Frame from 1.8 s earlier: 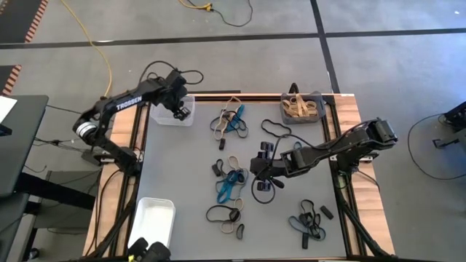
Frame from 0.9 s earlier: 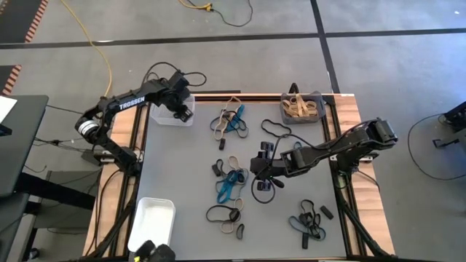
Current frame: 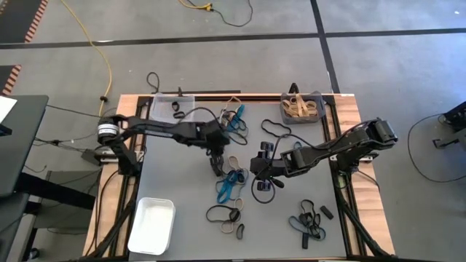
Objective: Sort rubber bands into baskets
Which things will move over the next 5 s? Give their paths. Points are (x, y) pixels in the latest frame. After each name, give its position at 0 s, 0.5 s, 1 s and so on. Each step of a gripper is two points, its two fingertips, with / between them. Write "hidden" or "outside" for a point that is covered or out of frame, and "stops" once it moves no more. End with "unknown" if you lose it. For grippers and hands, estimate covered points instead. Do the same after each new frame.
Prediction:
robot's left gripper: (222, 142)/(223, 148) (221, 143)/(222, 148) (215, 134)/(215, 134) (187, 107)/(187, 107) (174, 105)/(174, 106) (170, 104)/(173, 107) (174, 105)/(178, 110) (203, 144)/(205, 150) (223, 192)/(221, 200) (224, 196)/(223, 202) (222, 193)/(222, 193)

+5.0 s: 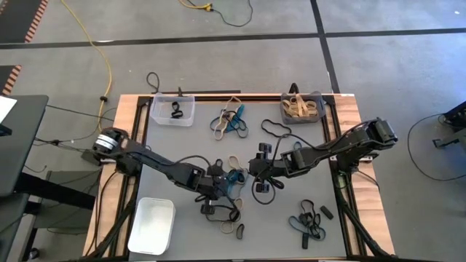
blue rubber band: (228, 184) (201, 190) (178, 196) (169, 206) (160, 216) (159, 221) stops
robot's left gripper: (222, 193)/(222, 193) (210, 178)/(210, 178) (172, 200)/(172, 200) (155, 215)/(155, 215) (153, 221)/(153, 221) (155, 215)/(156, 224) (187, 193)/(187, 204) (213, 181)/(212, 190) (219, 184)/(218, 190) (217, 185)/(216, 187) (219, 184)/(216, 192)

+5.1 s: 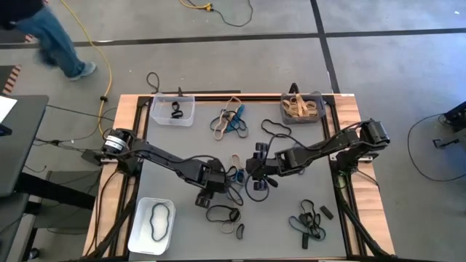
blue rubber band: (229, 180) (229, 180) (229, 180) (223, 180) (198, 195) (170, 213) (158, 210) hidden hidden hidden (156, 223)
robot's left gripper: (215, 183)/(213, 191) (221, 186)/(218, 195) (220, 192)/(218, 195) (208, 181)/(208, 181) (193, 182)/(193, 182) (168, 206)/(168, 206) (156, 217)/(156, 217) (156, 218)/(156, 218) (157, 206)/(158, 214) (159, 202)/(160, 214) (174, 186)/(174, 197)

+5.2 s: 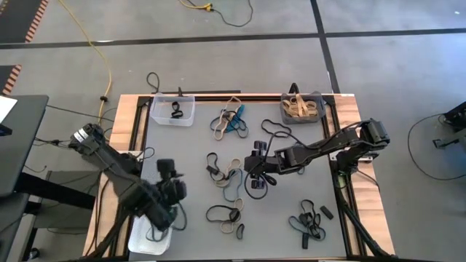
thin black rubber band: (216, 167) (216, 167) hidden hidden hidden hidden hidden hidden hidden (174, 109) (174, 109)
robot's left gripper: (184, 174)/(185, 185) (208, 166)/(208, 176) (215, 171)/(213, 181) (219, 179)/(217, 186) (219, 176)/(219, 176) (208, 141)/(208, 141) (181, 102)/(181, 102) (173, 104)/(173, 104) (173, 104)/(177, 110) (199, 131)/(201, 138) (212, 154)/(211, 163)

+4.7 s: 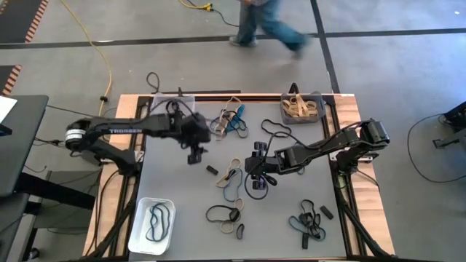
small black rubber band: (212, 170) (212, 170) (212, 170) hidden hidden hidden hidden hidden hidden (176, 109) (176, 109)
robot's left gripper: (207, 143)/(207, 151) (214, 159)/(212, 168) (212, 164)/(210, 172) (214, 166)/(214, 169) (203, 134)/(202, 134) (183, 110)/(183, 110) (172, 103)/(173, 105) (171, 102)/(175, 106) (198, 125)/(200, 129) (213, 156)/(213, 162) (215, 182)/(214, 189)

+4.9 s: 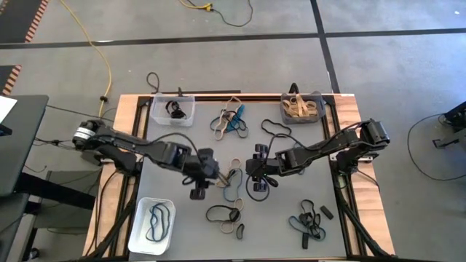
large black rubber band: (223, 214) (223, 214) (223, 214) (223, 214) (223, 214) (213, 188) (200, 156) (182, 123) (170, 104) (171, 107) (172, 110)
small black rubber band: (234, 215) (234, 215) (234, 215) (234, 215) (234, 215) (227, 206) (219, 196) (216, 191) stops
robot's left gripper: (215, 177)/(214, 184) (217, 198)/(216, 205) (219, 199)/(217, 204) (222, 201)/(221, 204) (222, 202)/(220, 209) (216, 192)/(216, 192) (202, 143)/(202, 143) (170, 93)/(170, 93) (163, 87)/(163, 87) (168, 102)/(168, 103) (166, 97)/(169, 103)

